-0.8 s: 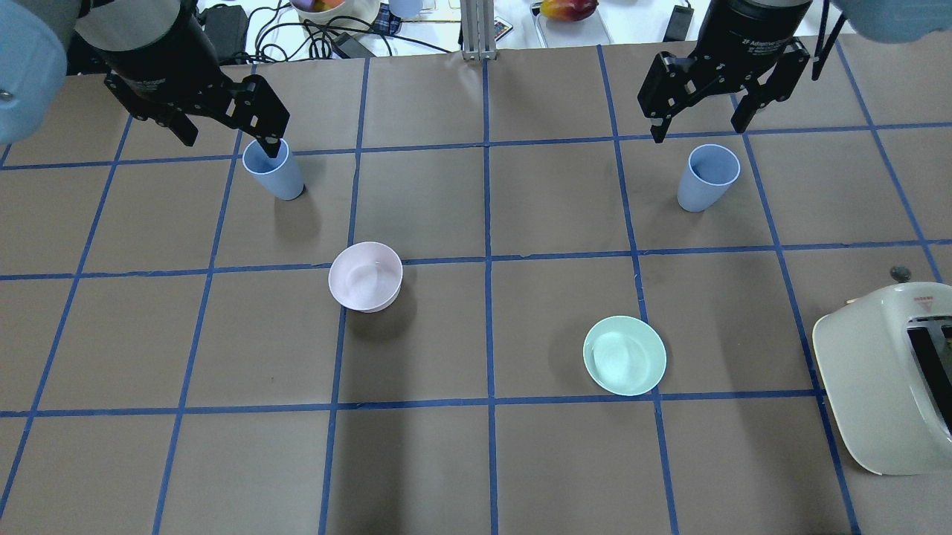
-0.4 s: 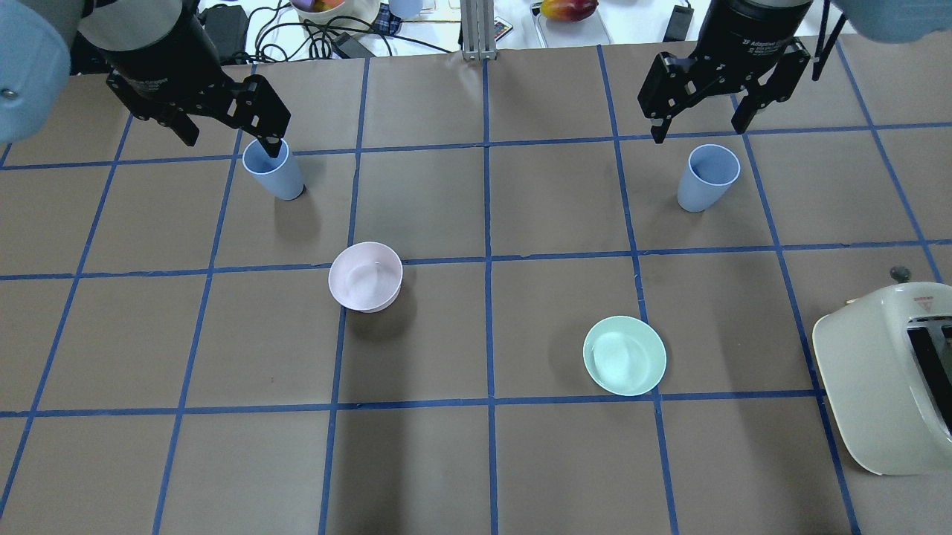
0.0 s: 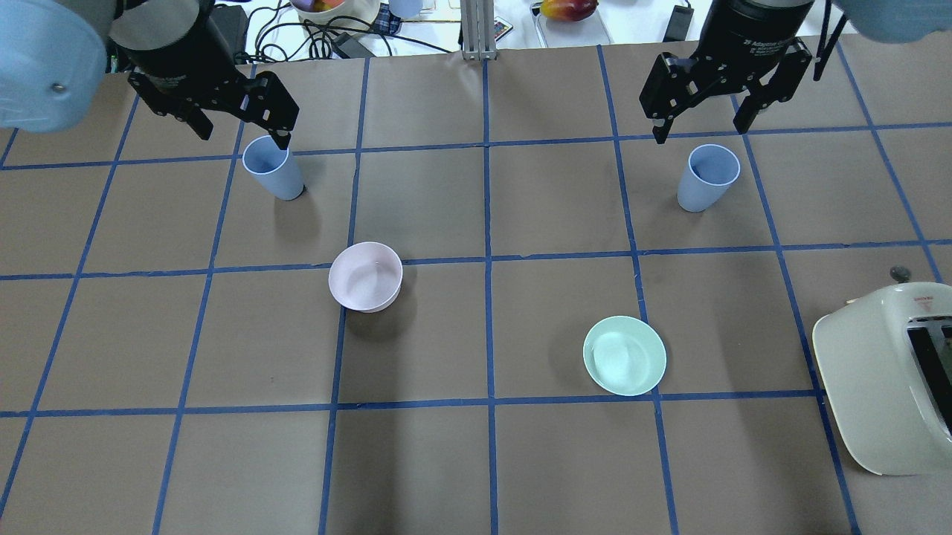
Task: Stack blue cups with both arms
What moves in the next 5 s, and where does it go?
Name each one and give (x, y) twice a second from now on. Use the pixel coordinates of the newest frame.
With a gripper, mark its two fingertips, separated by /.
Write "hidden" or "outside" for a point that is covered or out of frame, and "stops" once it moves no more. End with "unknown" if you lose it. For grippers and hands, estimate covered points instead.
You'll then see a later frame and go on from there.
blue cup: (274, 169) (274, 169) (274, 169) (288, 161) (346, 142) (466, 184) (485, 244) stops
blue cup: (708, 177) (708, 177) (708, 177) (708, 177) (708, 177) (708, 177) (708, 177) (708, 177) (704, 168) (672, 164) (566, 176)
robot's left gripper: (213, 134)/(284, 143) (266, 125)/(320, 132) (266, 149)/(314, 152) (289, 164)/(300, 164) (365, 132)/(367, 131) (484, 166)/(487, 166) (505, 245)/(513, 243) (462, 193)/(514, 181) (340, 146)/(412, 139) (243, 183)/(320, 181) (200, 169)/(277, 168)
robot's right gripper: (659, 138)/(734, 130) (662, 139)/(736, 130) (688, 133)/(762, 127) (717, 122)/(786, 118) (713, 131)/(773, 128) (712, 144)/(767, 142) (709, 159)/(761, 158) (712, 169)/(748, 169) (728, 172)/(731, 172) (701, 154)/(704, 154) (586, 170)/(589, 170)

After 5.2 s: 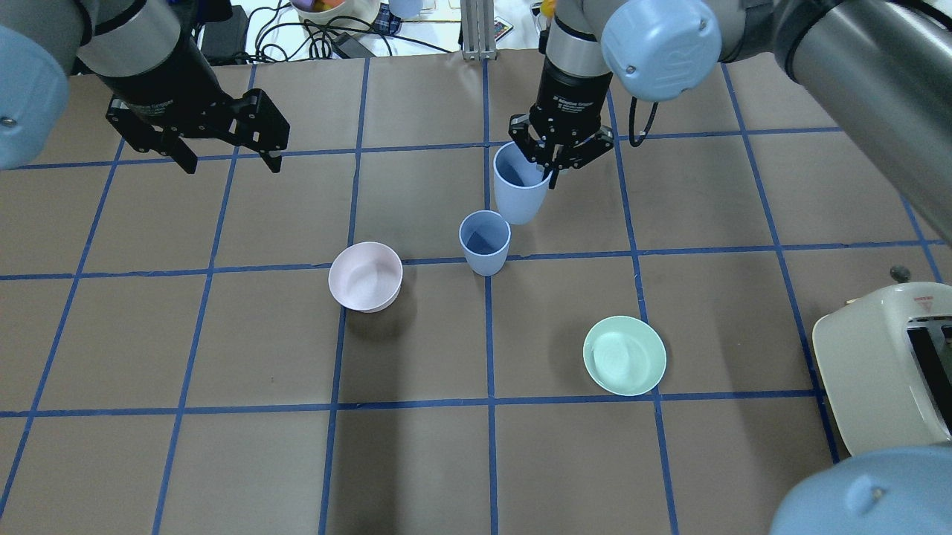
blue cup: (521, 181) (494, 198) (490, 209) (489, 218) (488, 227) stops
robot's right gripper: (548, 183)/(551, 183) (518, 200)/(521, 201) (512, 211)/(515, 211) (510, 216)/(512, 216) (507, 218)/(517, 219) (499, 180)/(549, 189) (578, 132)/(645, 143) (614, 129)/(684, 140) (636, 139)/(709, 149) (640, 136)/(715, 146) (642, 142)/(717, 146)

